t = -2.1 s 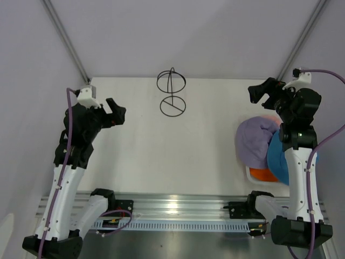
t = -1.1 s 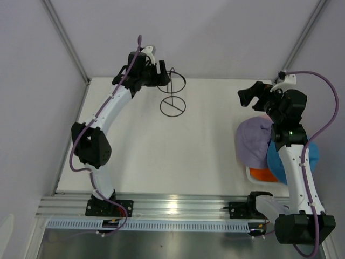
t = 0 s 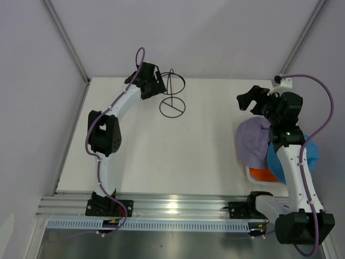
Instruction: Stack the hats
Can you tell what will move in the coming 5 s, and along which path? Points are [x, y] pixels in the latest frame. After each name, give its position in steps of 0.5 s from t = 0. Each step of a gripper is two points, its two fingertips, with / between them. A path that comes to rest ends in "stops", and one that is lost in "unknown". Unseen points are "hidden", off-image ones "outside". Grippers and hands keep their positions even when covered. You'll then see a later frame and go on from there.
black wire hat stand: [171, 93] [168, 106] [167, 128] [166, 141] stops
purple bucket hat: [257, 142] [257, 142] [257, 142] [257, 142] [257, 142] [257, 142] [257, 142] [253, 138] [228, 119] [182, 119] [167, 129]
robot's left gripper: [151, 96]/[164, 91] [147, 108]/[159, 104] [143, 132]/[156, 129] [138, 138]/[155, 135] [130, 125]/[149, 122] [116, 116]/[134, 117] [122, 120]/[138, 122] [123, 120]/[139, 122] [121, 120]/[138, 120] [114, 122]/[132, 119] [110, 122]/[129, 118]
robot's right gripper: [238, 96]/[256, 99] [237, 98]/[254, 101] [237, 103]/[254, 106] [238, 107]/[255, 110] [249, 106]/[268, 113] [279, 118]/[299, 132] [253, 113]/[273, 121] [257, 125]/[257, 125] [234, 97]/[234, 97] [183, 96]/[183, 96] [164, 108]/[164, 108]

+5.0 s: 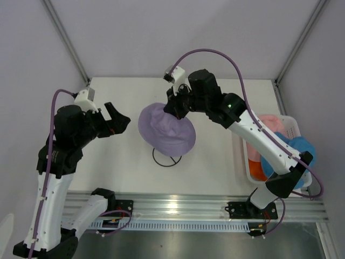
purple bucket hat: [167, 130] [166, 139] [163, 140] stops
blue bucket hat: [287, 160] [287, 160] [287, 160] [287, 160] [287, 160] [287, 160] [287, 160] [287, 160] [287, 160] [287, 155] [272, 124]
robot's left gripper: [110, 122]/[129, 118] [123, 131]/[139, 127] [133, 138]/[145, 131] [134, 141]/[142, 132] [140, 133]/[142, 131] [140, 138]/[140, 138] [127, 135]/[138, 127] [103, 118]/[121, 113] [108, 123]/[127, 120] [107, 127]/[126, 123] [108, 127]/[127, 123]
robot's right gripper: [165, 109]/[165, 109] [165, 125]/[168, 122] [174, 108]/[191, 98] [192, 118]/[208, 117] [180, 127]/[192, 132] [180, 125]/[192, 130] [193, 105]/[208, 109] [296, 91]/[317, 107] [287, 135]/[301, 149] [286, 148]/[291, 153] [294, 103]/[294, 103]

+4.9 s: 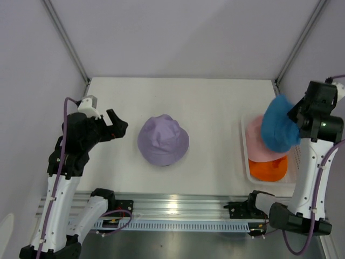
blue bucket hat: [282, 124] [202, 124] [167, 112] [159, 126] [161, 141] [161, 140] [162, 139] [162, 139] [162, 139] [163, 141] [163, 142]
robot's left gripper: [108, 127]/[126, 123] [107, 128]/[126, 124] [107, 133]/[125, 128] [106, 136]/[124, 129] [108, 137]/[126, 130] [122, 137]/[136, 129] [133, 142]/[140, 134] [138, 138]/[138, 138] [138, 140]/[138, 140] [138, 142]/[138, 142] [136, 144]/[136, 144]
robot's right gripper: [297, 115]/[297, 115] [203, 106]/[203, 106] [172, 95]/[172, 95] [160, 123]/[160, 123] [158, 139]/[159, 137] [156, 139]/[169, 123] [202, 90]/[216, 90] [177, 117]/[188, 120] [184, 120]/[193, 126] [184, 125]/[184, 125] [185, 130]/[185, 130]

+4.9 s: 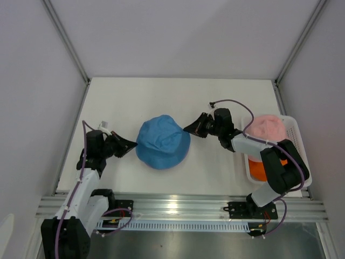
pink bucket hat: [267, 138] [267, 138] [267, 138] [267, 138] [267, 138] [267, 133] [229, 112] [173, 124] [165, 133] [163, 136] [164, 137]
robot's left gripper: [136, 144]/[136, 144] [136, 145]/[136, 145] [127, 148]/[136, 140] [104, 121]/[121, 115] [104, 124]/[121, 118] [103, 127]/[121, 120] [106, 128]/[122, 121] [106, 130]/[123, 122] [107, 130]/[123, 123] [109, 133]/[125, 125] [124, 141]/[132, 132]
robot's right gripper: [185, 129]/[185, 129] [185, 133]/[185, 133] [184, 131]/[193, 134] [241, 82]/[261, 88] [261, 123]/[278, 132] [267, 127]/[267, 127] [235, 86]/[235, 86] [177, 101]/[177, 101] [166, 109]/[166, 109] [174, 131]/[175, 130] [192, 111]/[206, 110]

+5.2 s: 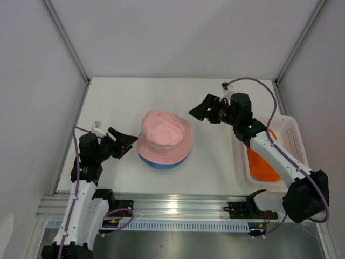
pink bucket hat: [164, 137] [164, 137] [163, 138] [163, 139] [163, 139] [162, 141] [160, 144] stops
robot's left gripper: [132, 145]/[136, 137] [134, 143]/[138, 136] [135, 144]/[138, 136] [135, 151]/[138, 144] [137, 147]/[139, 142] [138, 147]/[138, 147] [133, 149]/[133, 149] [131, 148]/[132, 148] [105, 129]/[121, 121] [99, 126]/[117, 120] [100, 130]/[118, 124]
robot's right gripper: [190, 112]/[202, 114] [184, 121]/[191, 125] [184, 124]/[186, 125] [184, 124]/[186, 126] [184, 127]/[184, 127] [184, 129]/[184, 129] [183, 138]/[183, 138] [182, 139]/[182, 139] [219, 96]/[236, 102] [260, 133]/[277, 145] [266, 138]/[266, 138]

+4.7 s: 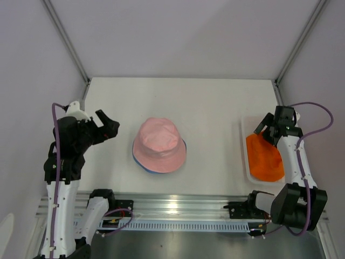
orange bucket hat: [266, 156] [264, 149] [202, 122] [172, 116] [166, 126] [159, 136] [158, 139] [158, 139] stops
robot's left gripper: [100, 129]/[118, 123] [101, 130]/[119, 124] [106, 129]/[123, 123] [102, 133]/[120, 127] [102, 134]/[120, 127] [108, 136]/[124, 129] [126, 143]/[134, 134] [131, 141]/[135, 134] [134, 139]/[134, 139] [135, 145]/[135, 145] [134, 145]/[134, 145]
robot's right gripper: [259, 134]/[274, 144] [266, 125]/[266, 125] [219, 81]/[219, 81] [162, 108]/[162, 108] [152, 123]/[152, 123] [148, 148]/[157, 135] [180, 104]/[198, 98] [193, 125]/[204, 134] [184, 129]/[191, 140] [194, 130]/[199, 140] [186, 134]/[190, 141]

